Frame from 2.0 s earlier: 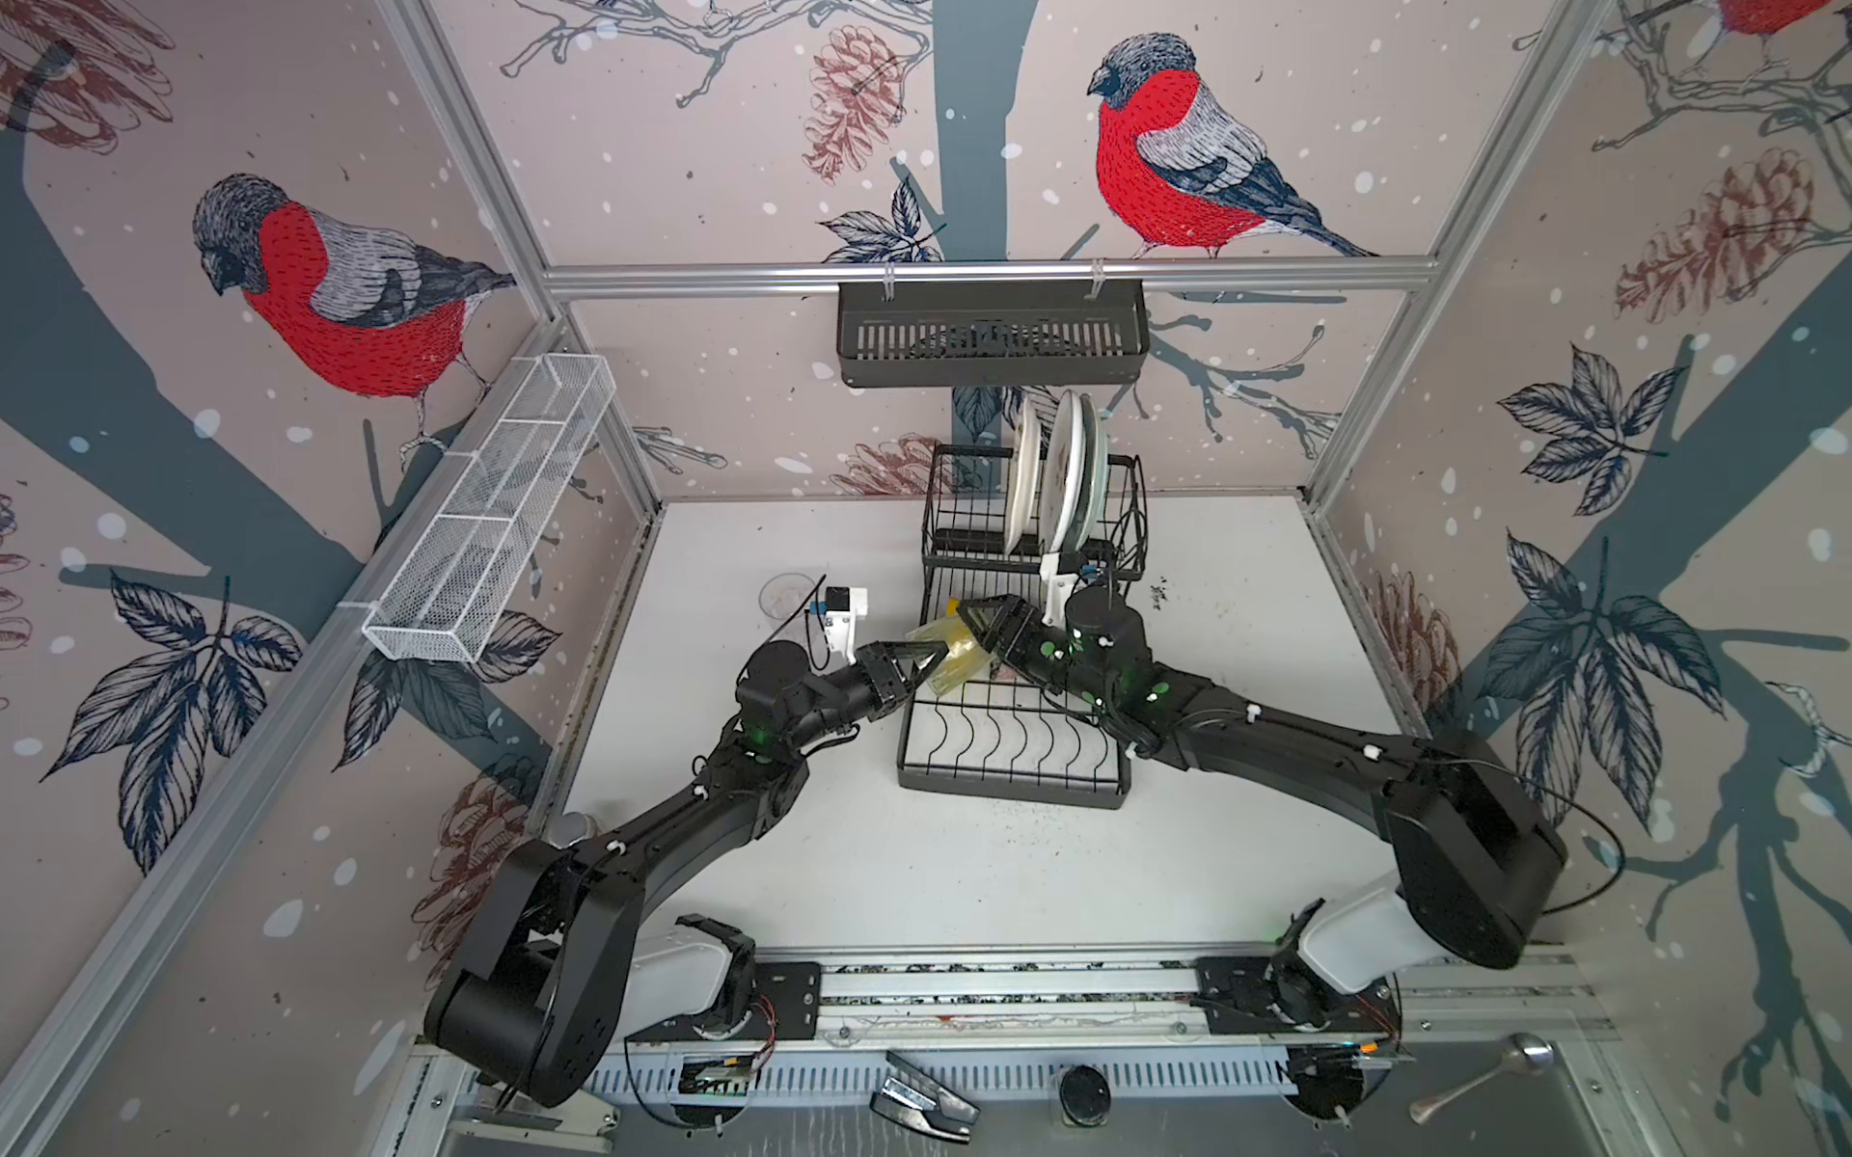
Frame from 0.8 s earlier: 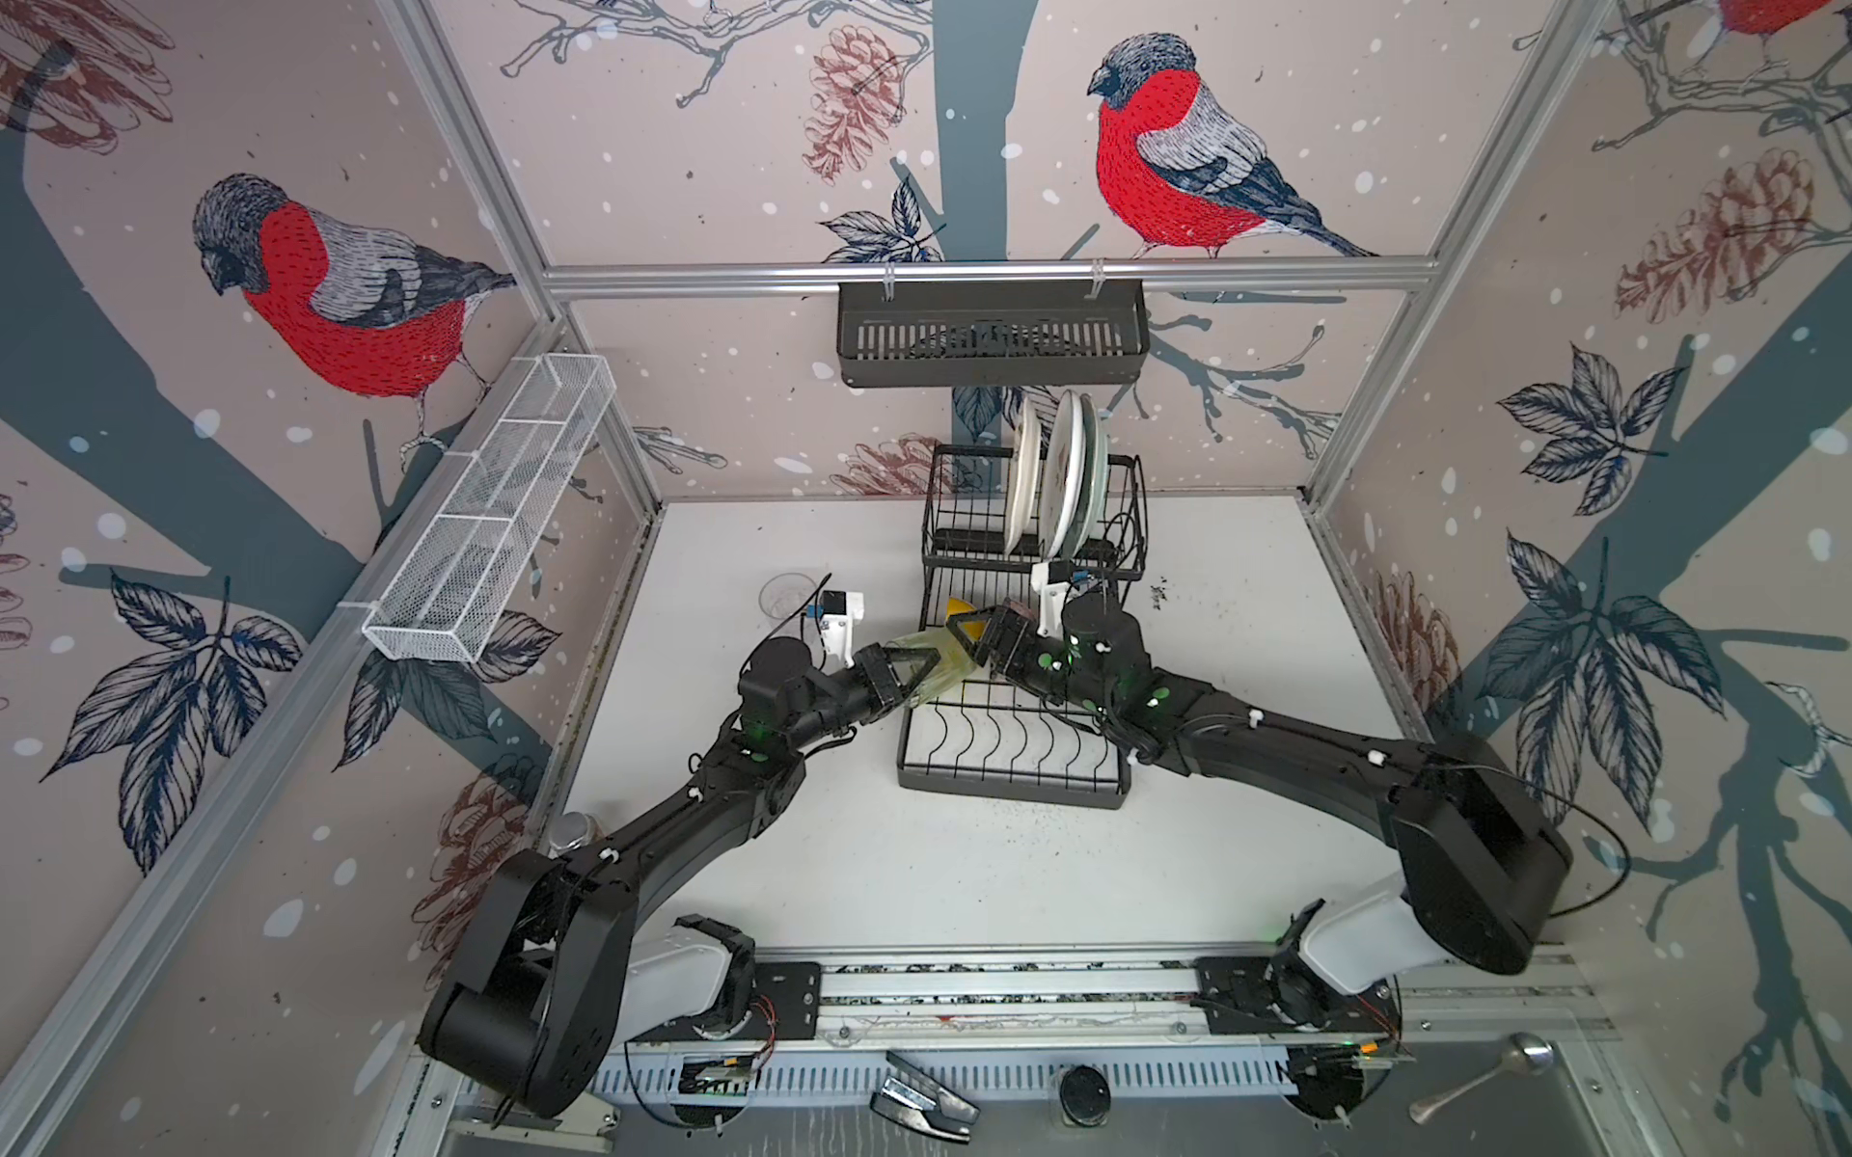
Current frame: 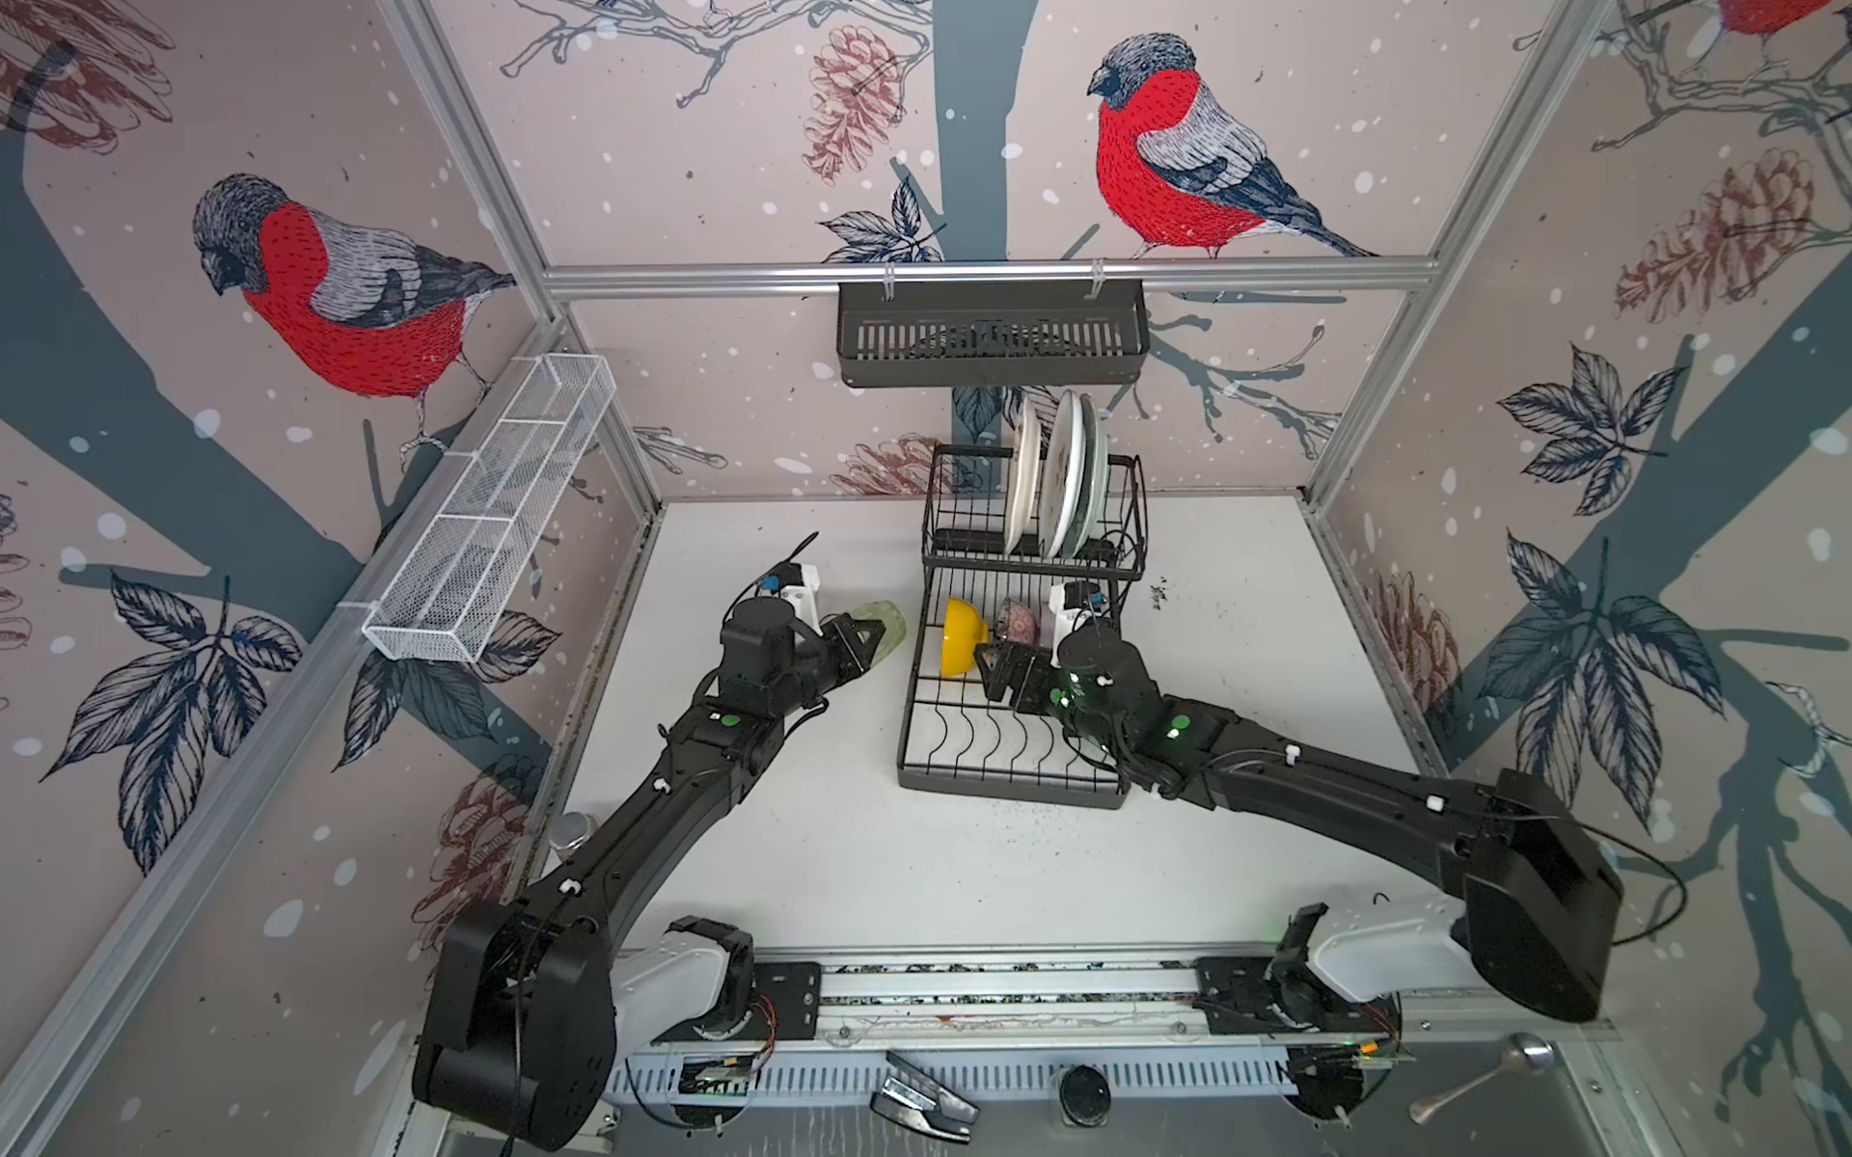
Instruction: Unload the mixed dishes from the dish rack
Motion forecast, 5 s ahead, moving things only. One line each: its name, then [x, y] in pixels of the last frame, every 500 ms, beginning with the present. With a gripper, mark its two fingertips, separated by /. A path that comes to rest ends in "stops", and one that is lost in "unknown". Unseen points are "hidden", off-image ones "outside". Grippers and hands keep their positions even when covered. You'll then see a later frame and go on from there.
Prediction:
green translucent cup: [874, 628] hidden [830, 607] [830, 606] [832, 601] [835, 597] [838, 596] [839, 596] [839, 596] hidden [839, 596]
robot's left gripper: [879, 627]/[882, 625] [859, 609]/[863, 607] [859, 594]/[863, 593] [862, 604]/[866, 603] [856, 600]/[860, 600] [857, 596]/[862, 596] [839, 592]/[879, 587] [820, 591]/[884, 583] [814, 590]/[880, 579] [825, 601]/[894, 590] [827, 627]/[894, 617]
robot's right gripper: [977, 649]/[1033, 658] [1025, 664]/[1088, 670] [1071, 674]/[1136, 684] [1084, 675]/[1149, 688] [1086, 675]/[1150, 690] [1091, 679]/[1155, 694] [1091, 683]/[1157, 698] [1091, 685]/[1157, 700] [1091, 685]/[1158, 700] [1072, 697]/[1140, 706] [1047, 694]/[1115, 698]

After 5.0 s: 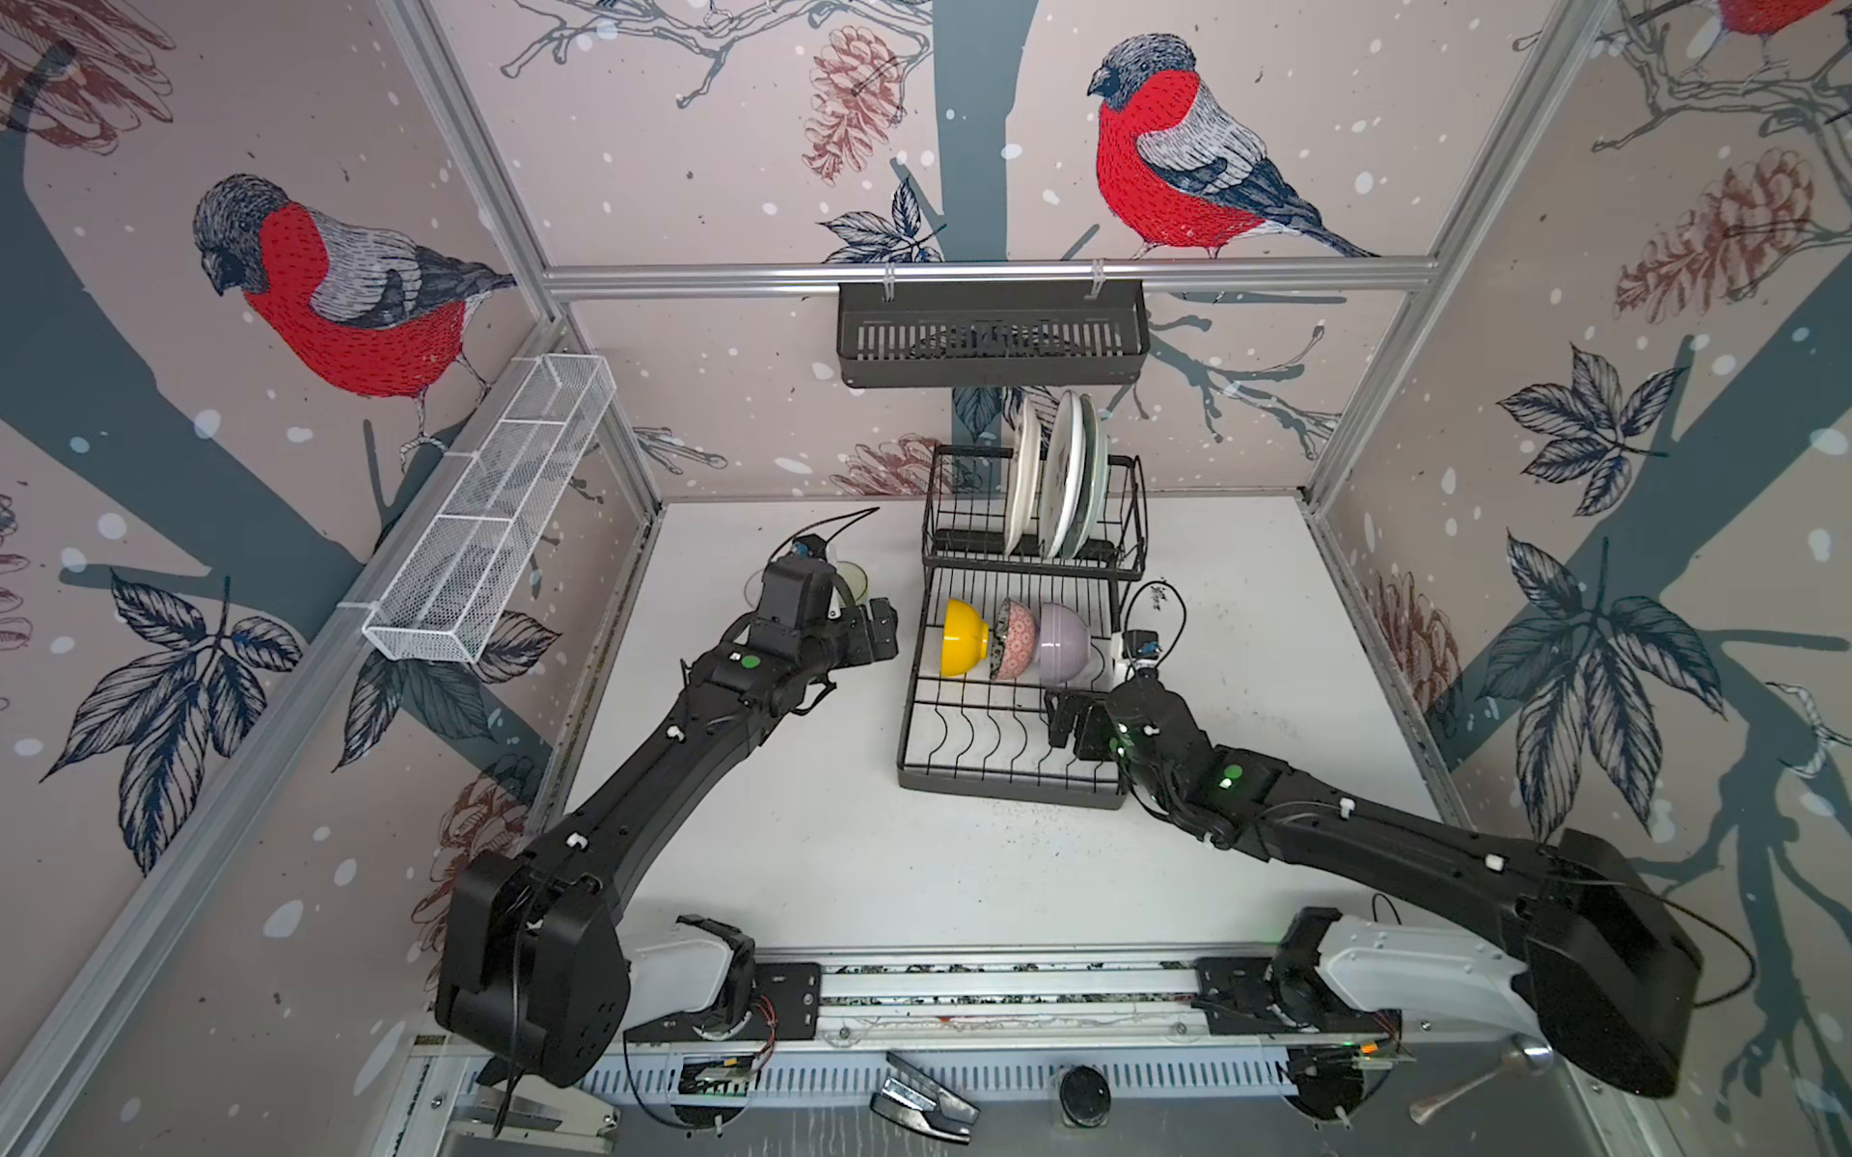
robot's left gripper: [827, 627]/[894, 617] [832, 642]/[897, 632] [841, 652]/[903, 643] [844, 660]/[904, 651] [849, 660]/[908, 652] stops
robot's right gripper: [1047, 694]/[1115, 698] [1042, 692]/[1111, 697] [1032, 697]/[1101, 700] [1023, 694]/[1088, 694] [1028, 682]/[1087, 680] [1037, 666]/[1102, 668] [1045, 656]/[1110, 657] [1035, 651]/[1098, 652] stops

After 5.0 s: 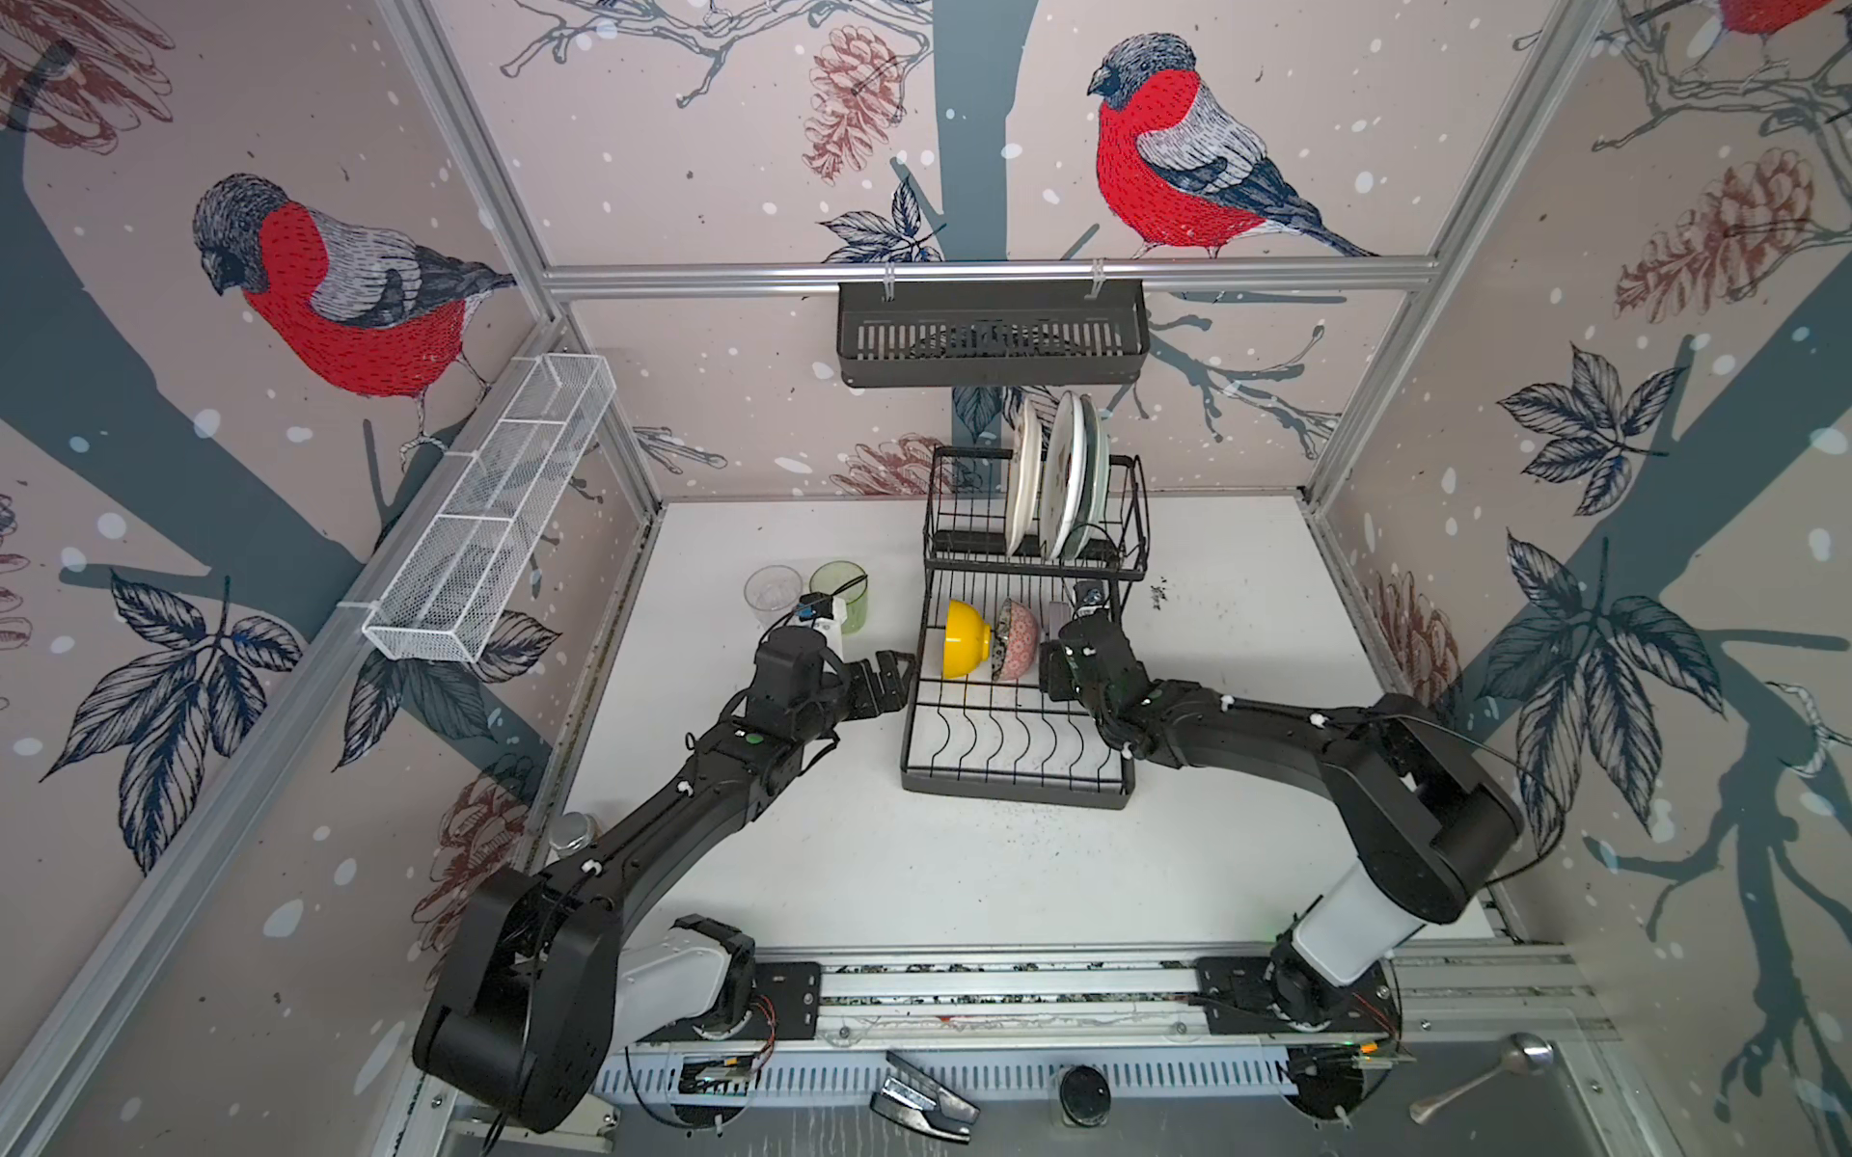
lilac bowl: [1062, 639] [1062, 637] [1065, 637] [1067, 645] [1055, 651] [1043, 656] [1023, 654] [1003, 657] [992, 662] stops
robot's left gripper: [856, 669]/[913, 661] [855, 668]/[913, 660] [859, 669]/[916, 661] [863, 670]/[920, 661] [871, 668]/[926, 660] [878, 666]/[932, 658] [904, 665]/[956, 660] [935, 662]/[978, 658] [959, 658]/[981, 655] stops
robot's right gripper: [1042, 647]/[1092, 644] [1044, 646]/[1096, 641] [1048, 647]/[1099, 646] [1052, 656]/[1102, 657] [1040, 667]/[1089, 666] [1026, 666]/[1074, 665] [1013, 659]/[1057, 658] [1000, 663]/[1037, 659] [989, 668]/[1022, 661] [982, 667]/[1014, 658] [973, 673]/[1016, 659]

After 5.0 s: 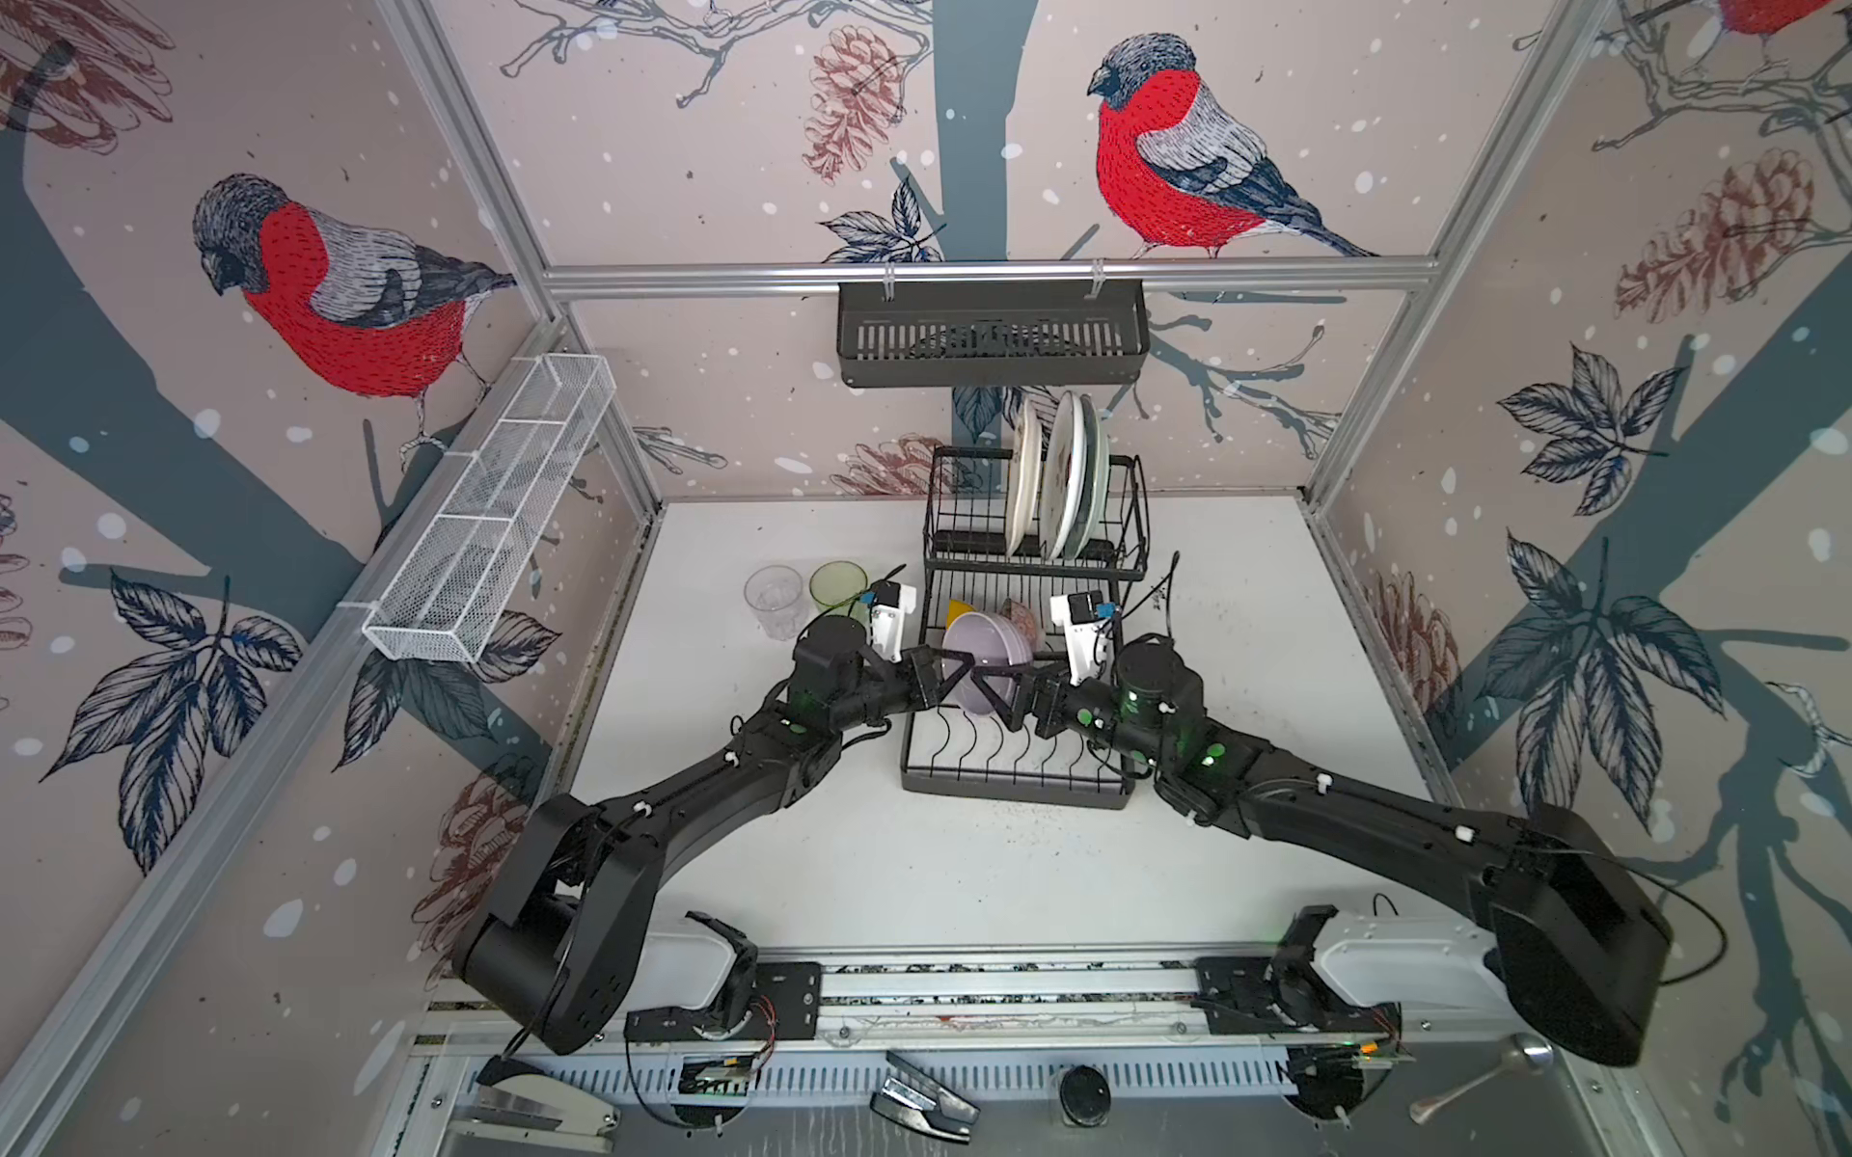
lilac bowl: [984, 662] [973, 657] [916, 644] [865, 642] [840, 658] [820, 664] [813, 668] stops
robot's left gripper: [969, 660]/[973, 660] [957, 656]/[960, 656] [903, 649]/[908, 648] [829, 647]/[835, 645] [796, 667]/[802, 665] [782, 678]/[787, 675] [777, 688]/[782, 686] [754, 704]/[793, 688] [742, 679]/[807, 652] [787, 682]/[852, 662] [798, 680]/[860, 662]
robot's right gripper: [974, 673]/[1016, 659] [973, 676]/[1026, 660] [981, 673]/[1042, 654] [992, 679]/[1056, 659] [1045, 663]/[1107, 653] [1048, 670]/[1105, 663] [1043, 671]/[1100, 664] [1036, 680]/[1092, 673] [1023, 683]/[1079, 678] [1009, 681]/[1067, 678] [989, 667]/[1044, 665]

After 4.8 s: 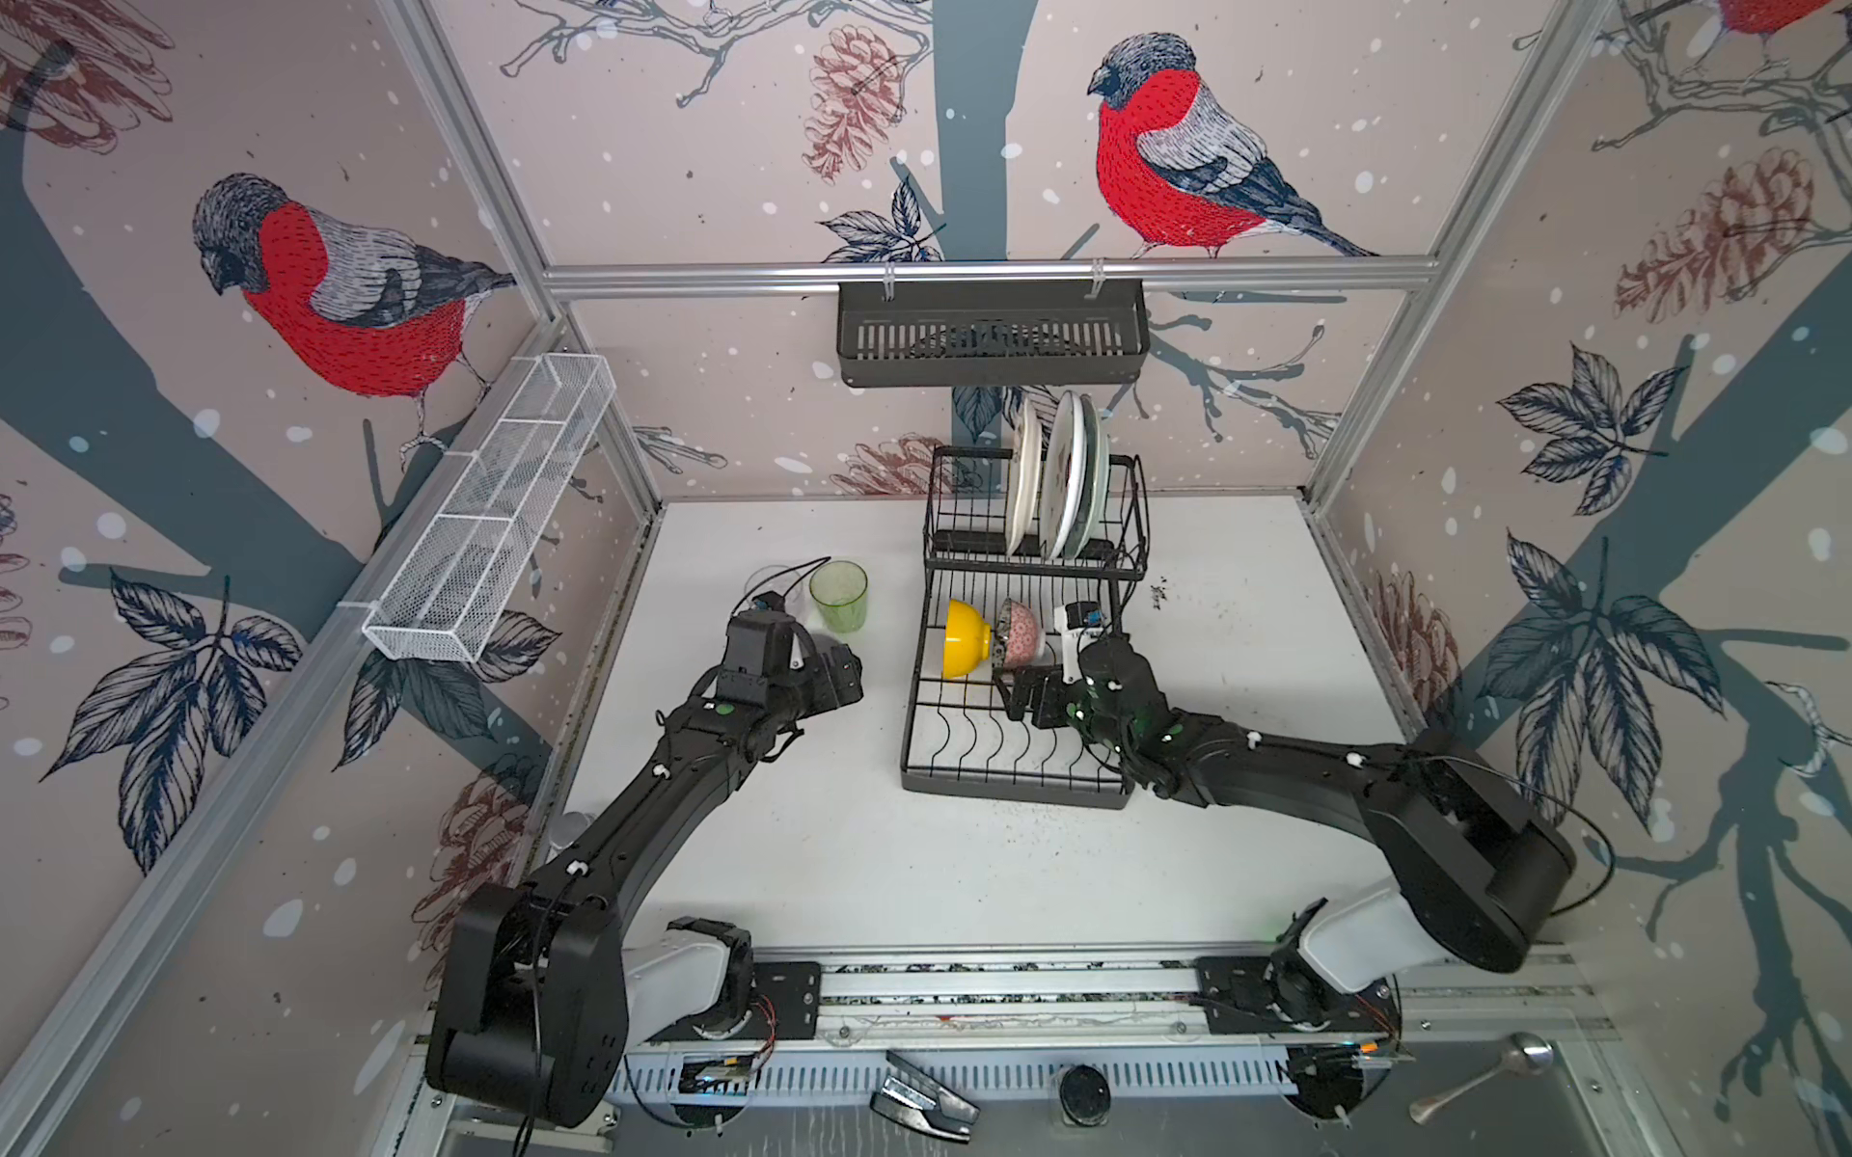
robot's left gripper: [795, 684]/[858, 665] [803, 684]/[865, 666] [807, 684]/[868, 666] [808, 686]/[869, 668] [813, 686]/[874, 668] [821, 682]/[881, 666] [826, 682]/[885, 666] [835, 680]/[892, 663] [869, 675]/[925, 663] [928, 675]/[970, 668] [958, 663]/[967, 662]
robot's right gripper: [994, 673]/[1051, 671] [992, 658]/[1046, 659] [996, 650]/[1045, 652] [997, 650]/[1039, 651] [1001, 650]/[1043, 650] [1015, 650]/[1059, 650] [1021, 664]/[1065, 665] [1015, 678]/[1058, 678] [998, 673]/[1039, 671] [983, 677]/[1018, 671] [979, 681]/[1012, 673]

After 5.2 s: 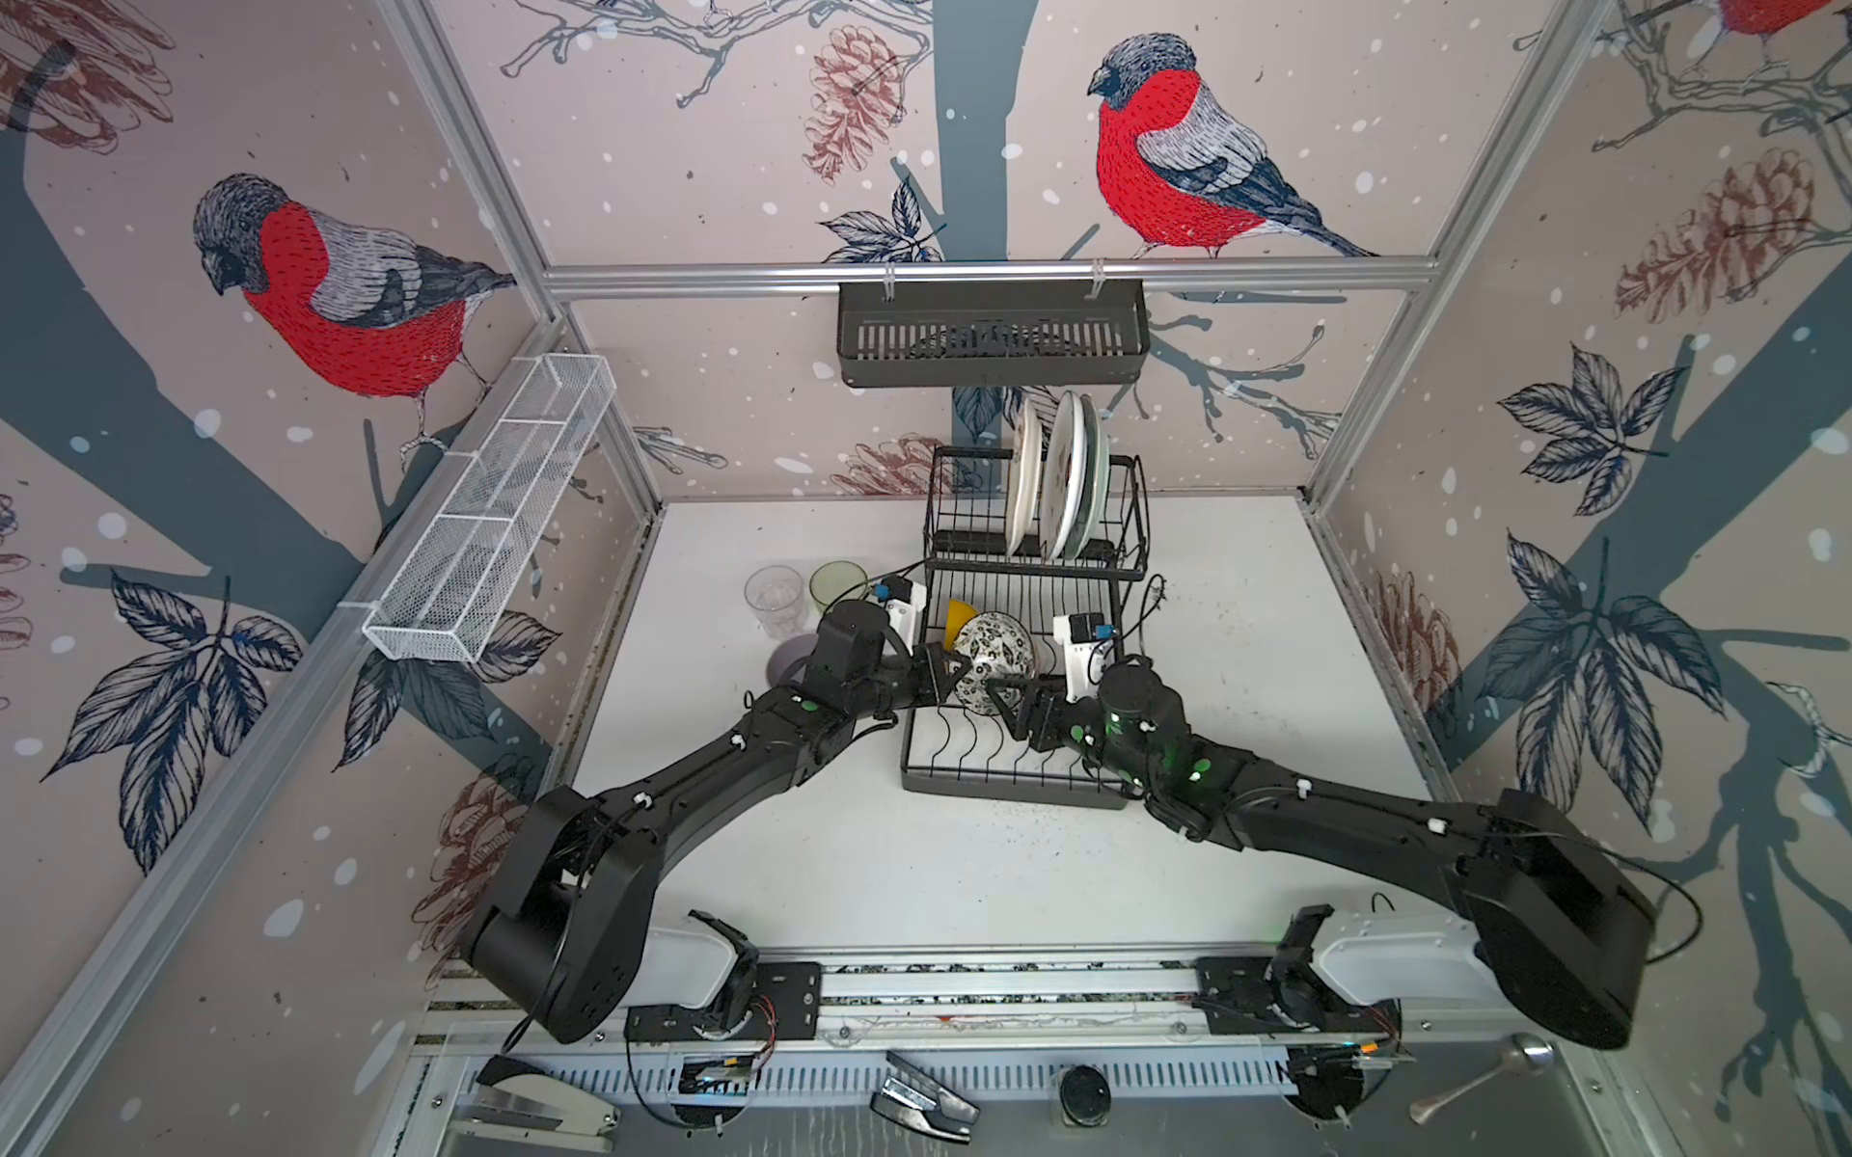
pink bowl with patterned interior: [990, 659] [964, 658] [910, 656] [855, 654] [821, 660] stops
robot's left gripper: [965, 662]/[968, 662] [963, 663]/[967, 663] [925, 669]/[929, 668] [819, 664]/[823, 662] [768, 675]/[773, 673] [770, 676]/[774, 674] [747, 687]/[796, 666] [751, 698]/[812, 666] [802, 687]/[859, 662] [818, 681]/[872, 660] [822, 682]/[876, 661]
robot's right gripper: [985, 685]/[1018, 680] [977, 688]/[1020, 680] [973, 684]/[1026, 671] [987, 684]/[1042, 673] [996, 688]/[1052, 674] [1010, 685]/[1066, 674] [1008, 686]/[1064, 676] [1006, 683]/[1064, 678] [987, 676]/[1046, 672] [958, 658]/[1019, 655] [943, 648]/[1002, 644]

